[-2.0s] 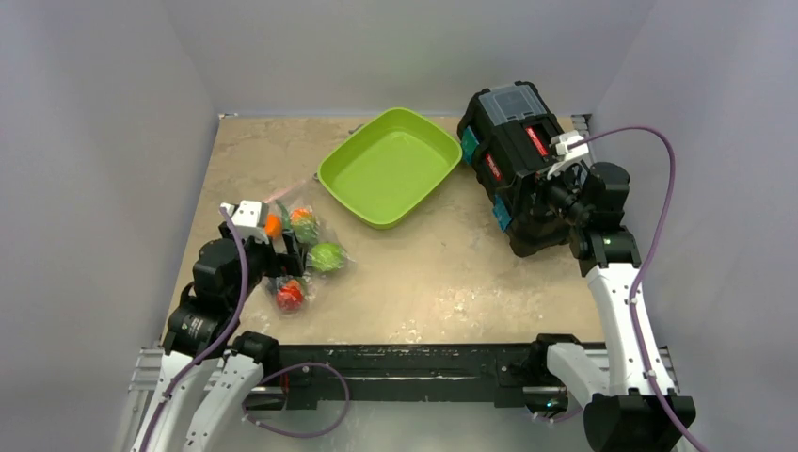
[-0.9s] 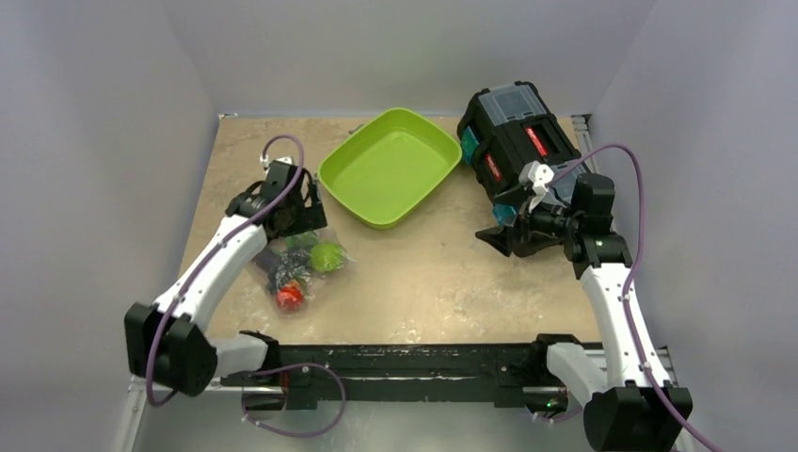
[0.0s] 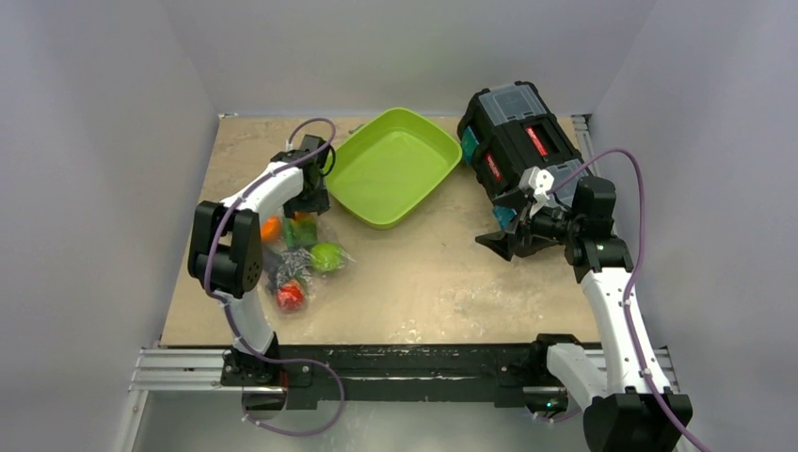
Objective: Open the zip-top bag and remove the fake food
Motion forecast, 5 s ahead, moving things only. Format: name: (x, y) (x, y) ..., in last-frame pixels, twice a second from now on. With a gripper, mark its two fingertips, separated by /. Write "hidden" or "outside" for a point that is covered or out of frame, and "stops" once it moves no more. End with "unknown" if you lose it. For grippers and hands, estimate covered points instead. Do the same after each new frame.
clear zip-top bag of fake food: (303, 245) (299, 251) (294, 256) (300, 251) (326, 261) (354, 272) (383, 284) (389, 286) (404, 272) (416, 270) (424, 276)
robot's left gripper: (297, 217)/(316, 213) (300, 213)/(300, 213) (289, 206)/(289, 206) (291, 210)/(291, 210) (310, 219)/(310, 219) (342, 237)/(342, 237) (382, 257)/(382, 257) (395, 259)/(395, 259) (377, 239)/(390, 265) (367, 223)/(382, 259) (374, 233)/(389, 269)
robot's right gripper: (477, 237)/(491, 204) (477, 239)/(491, 206) (477, 240)/(491, 207) (477, 240)/(491, 206) (477, 240)/(491, 206) (473, 261)/(477, 222) (452, 254)/(441, 213) (440, 243)/(440, 243) (445, 230)/(445, 230) (453, 210)/(453, 210) (434, 241)/(434, 241)

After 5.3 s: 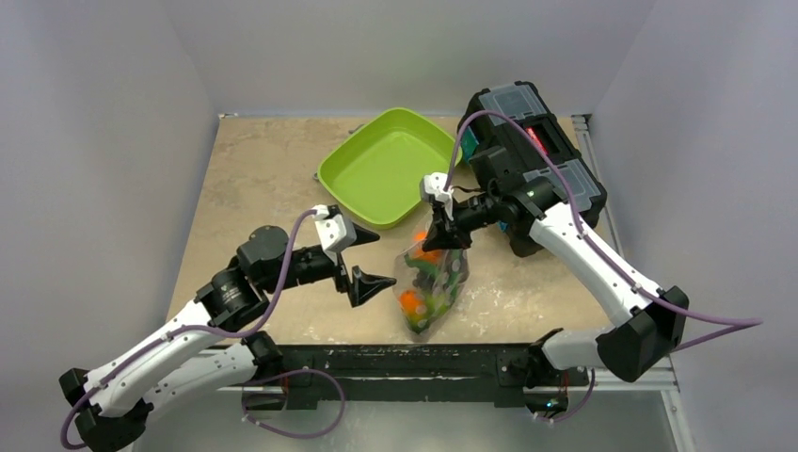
clear zip-top bag of fake food: (430, 281) (429, 281) (429, 281) (429, 281) (429, 281) (429, 281) (429, 281) (429, 281) (427, 281) (416, 273) (405, 265)
robot's left gripper: (379, 238)/(394, 278) (369, 239)/(387, 278) (364, 242)/(384, 278) (363, 241)/(382, 280) (372, 235)/(390, 274) (372, 235)/(389, 276) (383, 235)/(396, 280) (405, 241)/(413, 261) (409, 253)/(410, 255) (393, 240)/(393, 240) (381, 236)/(381, 236)
robot's right gripper: (423, 249)/(423, 249) (421, 251)/(421, 251) (422, 252)/(422, 252) (421, 253)/(421, 253) (421, 253)/(421, 253) (421, 254)/(421, 254) (421, 255)/(421, 255) (421, 255)/(421, 255) (422, 255)/(422, 255) (441, 232)/(439, 204) (463, 223)/(469, 185)

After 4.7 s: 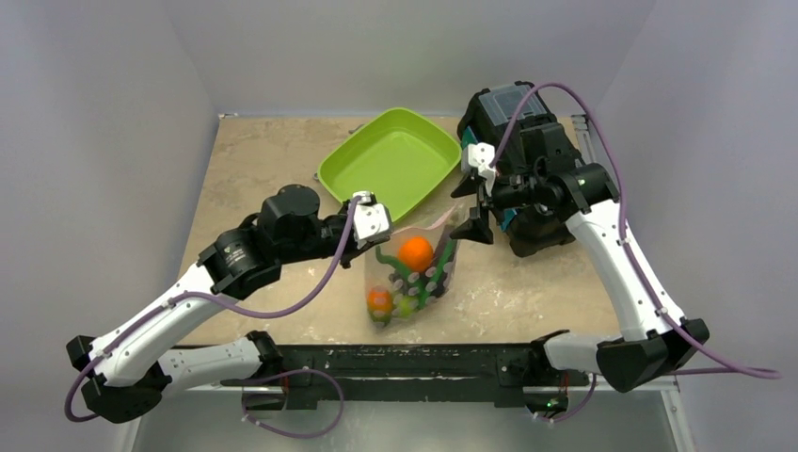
clear zip-top bag of fake food: (410, 267) (402, 264) (396, 270) (395, 281) (404, 271) (413, 261) (419, 256) (421, 259) stops
robot's left gripper: (389, 237)/(389, 237) (375, 238)/(375, 238) (367, 248)/(367, 248) (363, 253)/(363, 253) (354, 247)/(360, 263) (331, 238)/(351, 280) (329, 221)/(351, 266) (368, 204)/(385, 251) (426, 216)/(433, 261) (452, 222)/(455, 239) (454, 218)/(456, 230)
robot's right gripper: (451, 234)/(451, 199) (466, 224)/(471, 187) (455, 248)/(449, 216) (448, 244)/(447, 241) (451, 235)/(451, 235) (464, 210)/(464, 210) (454, 226)/(454, 226) (442, 238)/(442, 238) stops

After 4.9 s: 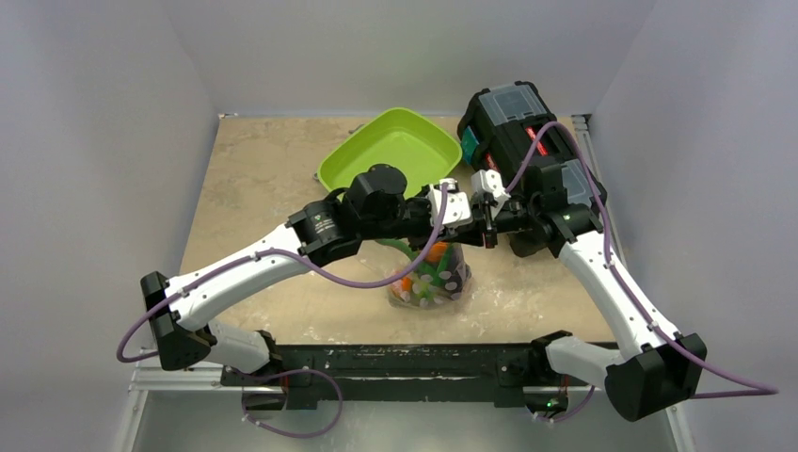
clear zip-top bag of fake food: (423, 265) (422, 265) (420, 265) (417, 265) (416, 266) (411, 269) (407, 270) (411, 268) (414, 262) stops
robot's left gripper: (454, 218)/(457, 231) (453, 221)/(454, 228) (451, 225)/(451, 225) (434, 226)/(434, 226) (440, 228)/(440, 228) (443, 227)/(443, 227) (438, 225)/(438, 225) (424, 225)/(424, 225) (439, 219)/(440, 219) (438, 221)/(438, 221) (429, 218)/(429, 218)
robot's right gripper: (441, 240)/(441, 240) (441, 240)/(441, 240) (442, 239)/(442, 239) (443, 243)/(443, 240) (433, 261)/(426, 236) (427, 255)/(423, 238) (430, 240)/(430, 240) (430, 236)/(430, 236) (435, 247)/(434, 213) (431, 225)/(431, 225) (436, 224)/(436, 224)

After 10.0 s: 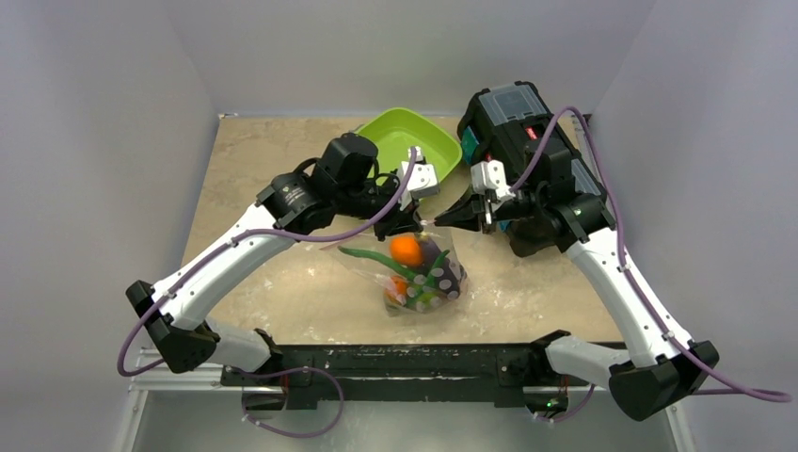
clear zip-top bag of fake food: (405, 266) (400, 263) (393, 267) (388, 270) (392, 272) (400, 271) (401, 272) (404, 269) (406, 265) (409, 262) (413, 258)
robot's left gripper: (422, 226)/(422, 227) (408, 227)/(408, 227) (386, 237)/(386, 237) (373, 242)/(373, 243) (390, 239)/(390, 239) (412, 236)/(412, 236) (409, 234)/(409, 234) (386, 237)/(386, 237) (372, 238)/(372, 238) (356, 237)/(356, 237) (342, 238)/(343, 238)
robot's right gripper: (436, 222)/(436, 222) (445, 216)/(445, 216) (456, 209)/(456, 209) (462, 205)/(462, 205) (436, 259)/(423, 216) (426, 248)/(418, 227) (424, 228)/(424, 228) (437, 218)/(437, 218) (442, 215)/(442, 215) (451, 208)/(451, 208) (456, 207)/(456, 207)

